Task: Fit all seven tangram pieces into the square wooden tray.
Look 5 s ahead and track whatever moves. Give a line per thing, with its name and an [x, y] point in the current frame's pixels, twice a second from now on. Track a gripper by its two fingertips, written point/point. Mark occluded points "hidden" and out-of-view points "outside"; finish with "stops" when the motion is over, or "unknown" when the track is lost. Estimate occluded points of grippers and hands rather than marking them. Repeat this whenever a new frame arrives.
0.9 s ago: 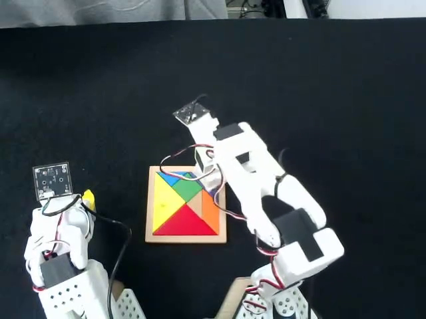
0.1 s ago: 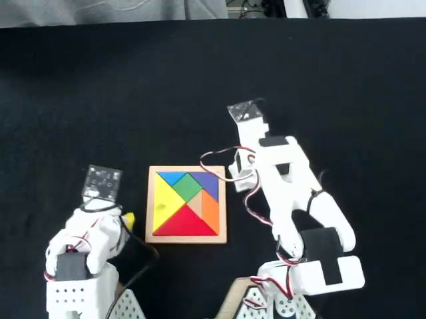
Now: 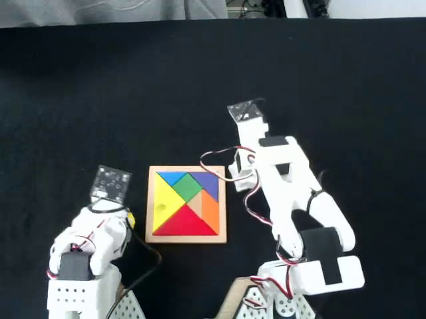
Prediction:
left gripper: [132, 215]/[128, 215] [136, 218]/[132, 217] [144, 202]/[140, 201] [150, 199]/[146, 198] [126, 175]/[122, 175] [84, 125]/[79, 124] [80, 123]/[75, 122] [83, 136]/[79, 136] [94, 150]/[89, 150] [111, 159]/[107, 159] [115, 178]/[111, 178]
right gripper: [237, 182]/[241, 181] [237, 181]/[241, 180] [237, 183]/[241, 182] [238, 186]/[242, 185] [245, 178]/[249, 176] [285, 137]/[291, 136] [284, 134]/[290, 133] [274, 143]/[279, 143] [269, 153]/[274, 153] [265, 156]/[270, 155] [267, 175]/[272, 174]

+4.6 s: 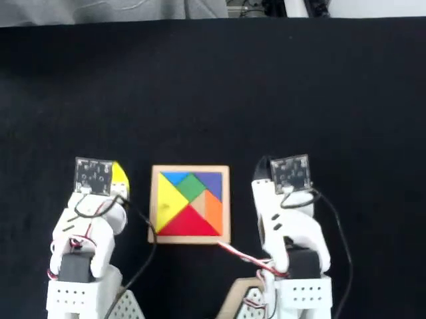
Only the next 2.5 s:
left gripper: [115, 161]/[111, 161] [115, 182]/[111, 182] [116, 203]/[112, 203] [114, 213]/[110, 213] stops
right gripper: [264, 156]/[269, 156] [268, 179]/[272, 179] [271, 202]/[276, 202] [273, 216]/[278, 215] stops

